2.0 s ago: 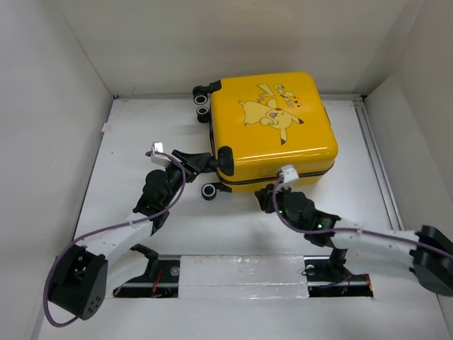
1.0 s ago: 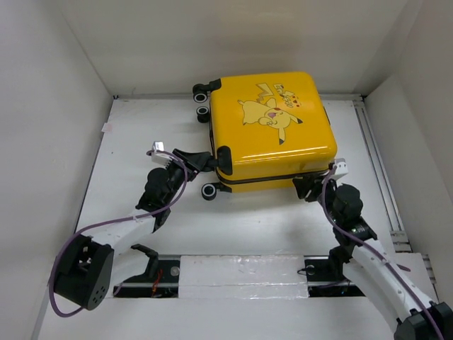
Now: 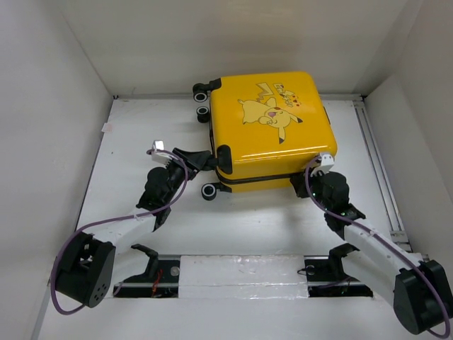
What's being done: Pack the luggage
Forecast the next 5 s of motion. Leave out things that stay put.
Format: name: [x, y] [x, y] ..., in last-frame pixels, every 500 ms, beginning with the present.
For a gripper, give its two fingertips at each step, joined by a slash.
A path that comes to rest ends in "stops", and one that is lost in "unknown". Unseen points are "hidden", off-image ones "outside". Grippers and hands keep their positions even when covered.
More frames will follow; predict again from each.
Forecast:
yellow Pikachu suitcase: [268, 132] [268, 130] [270, 133] [273, 135] [271, 139] [271, 140] [271, 140] [262, 139] [250, 134] [242, 130] [240, 130]
robot's left gripper: [203, 157]/[208, 151] [203, 154]/[209, 148] [213, 160]/[220, 154] [198, 137]/[214, 125] [183, 121]/[189, 104] [192, 112]/[195, 97] [199, 107]/[200, 97] [192, 113]/[192, 104] [170, 151]/[171, 144] [190, 167]/[193, 164] [209, 168]/[211, 167]
robot's right gripper: [290, 178]/[290, 178] [258, 185]/[258, 185] [222, 185]/[222, 185] [231, 195]/[231, 195] [229, 204]/[229, 204] [229, 205]/[229, 205] [229, 205]/[229, 205] [233, 206]/[233, 206] [265, 191]/[265, 191] [262, 185]/[262, 185] [245, 189]/[245, 189]

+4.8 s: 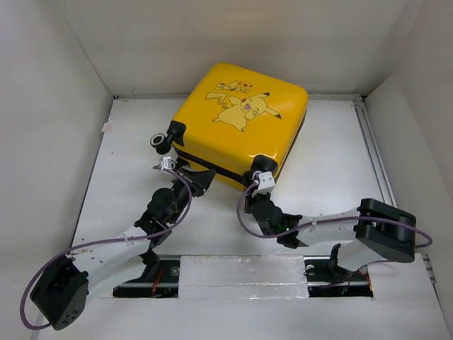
yellow Pikachu suitcase: [240, 130] [239, 130] [239, 130] [240, 130] [241, 130] [247, 132] [250, 134] [251, 134] [252, 133] [250, 132] [248, 131]
robot's left gripper: [213, 170]/[214, 169] [184, 166]/[200, 156] [144, 160]/[151, 141] [161, 150]/[165, 135] [164, 145]/[167, 134] [177, 154]/[182, 145] [190, 166]/[195, 162] [190, 167]/[196, 164] stops
robot's right gripper: [244, 189]/[244, 189] [257, 188]/[257, 188] [257, 189]/[257, 189] [254, 194]/[254, 194] [253, 195]/[253, 195] [264, 190]/[264, 190] [276, 188]/[284, 187] [285, 187]/[295, 187] [292, 181]/[302, 182] [296, 174]/[297, 174] [285, 176]/[285, 176]

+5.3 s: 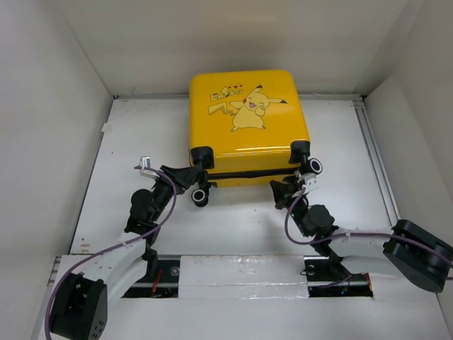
yellow Pikachu suitcase: [248, 131] [248, 131] [244, 129] [243, 129] [242, 129] [242, 128] stops
robot's right gripper: [272, 180]/[272, 180] [292, 169]/[303, 171] [290, 162]/[298, 162] [288, 165]/[300, 164] [292, 168]/[303, 169] [287, 169]/[294, 168] [290, 165]/[296, 164] [290, 163]/[291, 163] [248, 183]/[248, 183] [255, 177]/[256, 177] [280, 168]/[291, 168]

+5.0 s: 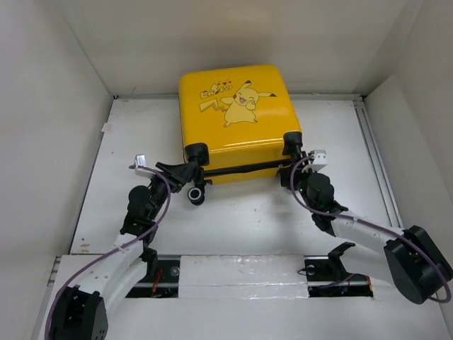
yellow Pikachu suitcase: [239, 127] [239, 126] [237, 125] [237, 125] [244, 129] [246, 129] [248, 128] [249, 127] stops
robot's left gripper: [190, 166]/[194, 162] [191, 166]/[195, 162] [191, 166]/[195, 161] [188, 164]/[193, 159] [189, 164]/[193, 160] [186, 162]/[190, 157] [191, 160]/[195, 155] [192, 155]/[197, 149] [193, 155]/[198, 150] [193, 139]/[194, 138] [190, 129]/[190, 129]
robot's right gripper: [280, 168]/[291, 168] [275, 169]/[284, 167] [276, 162]/[285, 161] [273, 163]/[283, 162] [274, 174]/[283, 173] [267, 182]/[280, 180] [274, 192]/[291, 190] [278, 180]/[289, 179] [283, 171]/[293, 171] [279, 168]/[288, 167] [281, 171]/[291, 171]

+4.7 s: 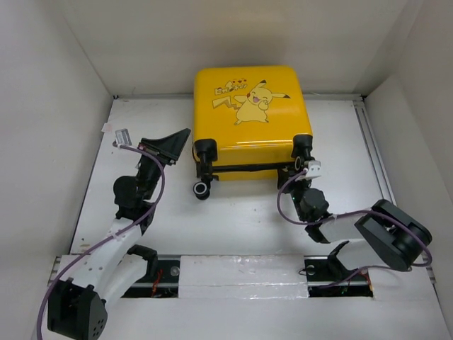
robot's left gripper: [189, 129]/[189, 128] [193, 132]/[193, 132] [195, 149]/[210, 143] [201, 157]/[214, 152] [206, 155]/[212, 153] [205, 156]/[212, 153] [206, 156]/[212, 154] [206, 156]/[212, 154] [208, 159]/[214, 157] [213, 161]/[218, 158] [202, 163]/[213, 159]
robot's right gripper: [279, 167]/[288, 166] [283, 176]/[291, 176] [284, 168]/[295, 167] [290, 165]/[290, 165] [267, 183]/[267, 183] [280, 166]/[291, 166] [284, 165]/[284, 165] [239, 176]/[239, 176] [236, 182]/[236, 182] [196, 203]/[196, 203] [227, 195]/[235, 189]

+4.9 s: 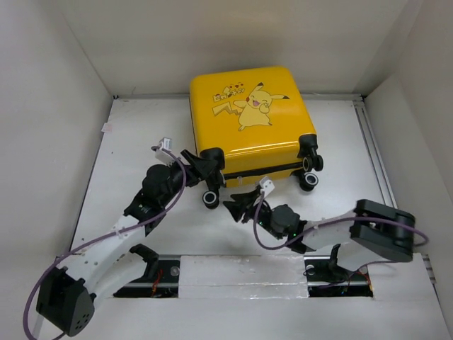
yellow Pikachu suitcase: [252, 130] [252, 130] [258, 128] [260, 127] [260, 127] [260, 127] [264, 126] [270, 123] stops
robot's left gripper: [205, 166]/[215, 161] [204, 167]/[216, 163] [228, 168]/[237, 167] [231, 168]/[240, 166] [231, 168]/[240, 166] [231, 168]/[240, 166] [239, 169]/[247, 167] [255, 168]/[263, 165] [253, 165]/[263, 160] [210, 132]/[227, 128] [218, 184]/[225, 184]
robot's right gripper: [223, 201]/[229, 195] [241, 185]/[253, 180] [239, 185]/[248, 179] [254, 183]/[265, 177] [250, 181]/[257, 175] [252, 176]/[252, 176] [247, 182]/[247, 182] [233, 179]/[233, 179] [217, 172]/[223, 173] [195, 212]/[213, 199] [247, 175]/[264, 169]

